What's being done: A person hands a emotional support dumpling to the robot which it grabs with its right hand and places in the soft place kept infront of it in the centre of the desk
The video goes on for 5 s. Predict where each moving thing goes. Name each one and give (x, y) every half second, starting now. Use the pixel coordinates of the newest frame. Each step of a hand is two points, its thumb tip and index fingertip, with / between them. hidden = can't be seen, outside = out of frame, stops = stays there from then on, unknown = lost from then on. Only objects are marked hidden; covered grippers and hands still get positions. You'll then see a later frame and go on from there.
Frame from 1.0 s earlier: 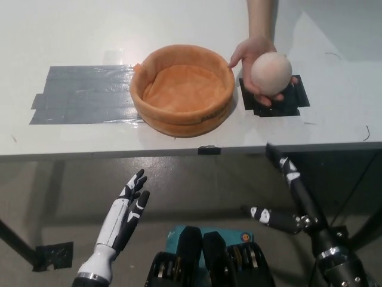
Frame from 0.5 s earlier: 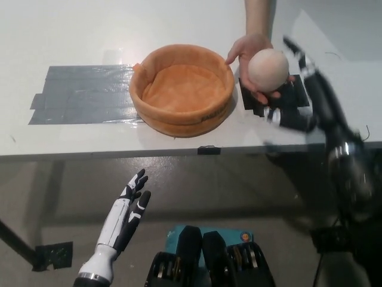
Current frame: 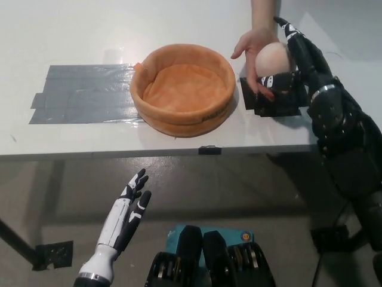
pale pink plush dumpling: (275, 63) (277, 65) (276, 57) (277, 30) (213, 5) (172, 51) (179, 81) (174, 75) (176, 70) stops
left robot hand: (149, 192)/(144, 169) (149, 191)/(144, 168) (150, 189)/(145, 166) (151, 185)/(146, 161) (152, 183)/(147, 160) (153, 183)/(148, 160) (154, 182)/(150, 159) (156, 181)/(150, 157) (156, 179)/(151, 156) stops
right robot hand: (257, 80)/(275, 19) (263, 96)/(279, 39) (267, 70)/(285, 35) (265, 41)/(284, 5) (198, 13)/(220, 0) (165, 72)/(176, 20) (164, 81)/(171, 26) (175, 60)/(194, 5) (201, 90)/(229, 21) (254, 178)/(292, 114) (264, 214)/(286, 151)
human hand: (232, 57)/(256, 93) (232, 56)/(249, 99) (233, 51)/(247, 96) outside outside outside outside outside outside outside outside

